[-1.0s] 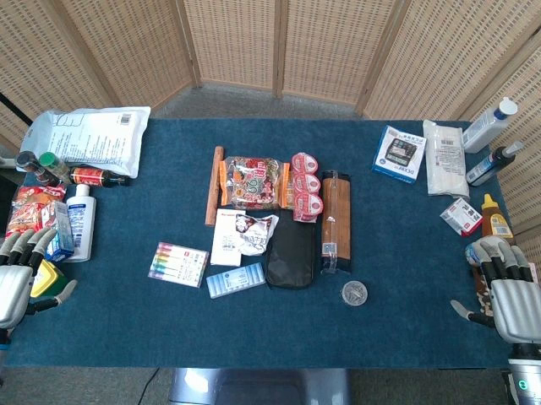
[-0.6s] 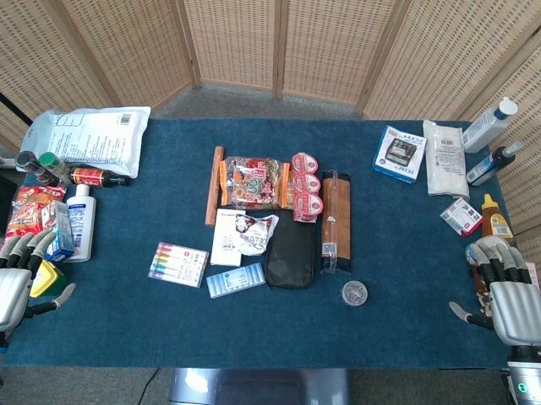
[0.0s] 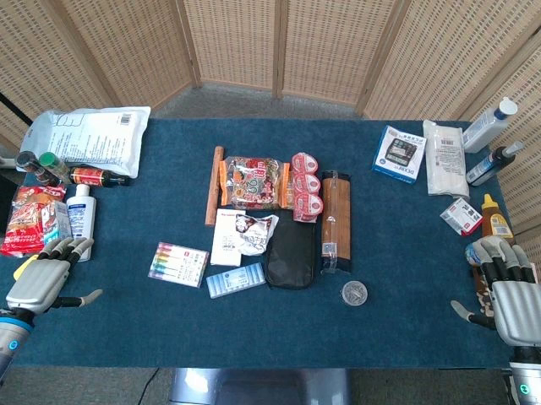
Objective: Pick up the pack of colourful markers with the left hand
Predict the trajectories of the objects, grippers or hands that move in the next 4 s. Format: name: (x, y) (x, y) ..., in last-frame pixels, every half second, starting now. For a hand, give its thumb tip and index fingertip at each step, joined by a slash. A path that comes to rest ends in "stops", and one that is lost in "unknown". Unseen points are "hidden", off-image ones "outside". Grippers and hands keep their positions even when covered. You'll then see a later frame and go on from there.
pack of colourful markers: (178, 264) (178, 264) (178, 264) (178, 264) (178, 264) (178, 264) (172, 261) (156, 239) (131, 206)
left robot hand: (101, 292)/(91, 241) (122, 288)/(124, 234) (152, 283)/(157, 230) (169, 286)/(177, 237) (178, 288)/(186, 244) (179, 287)/(187, 244) (170, 282)/(180, 238) (154, 261)/(161, 211) (133, 231)/(133, 172)
right robot hand: (452, 302)/(475, 244) (460, 300)/(484, 242) (467, 300)/(495, 241) (474, 300)/(506, 243) (479, 302)/(514, 245) (480, 303)/(516, 246) (477, 302)/(512, 245) (471, 301)/(505, 244) (465, 302)/(497, 246)

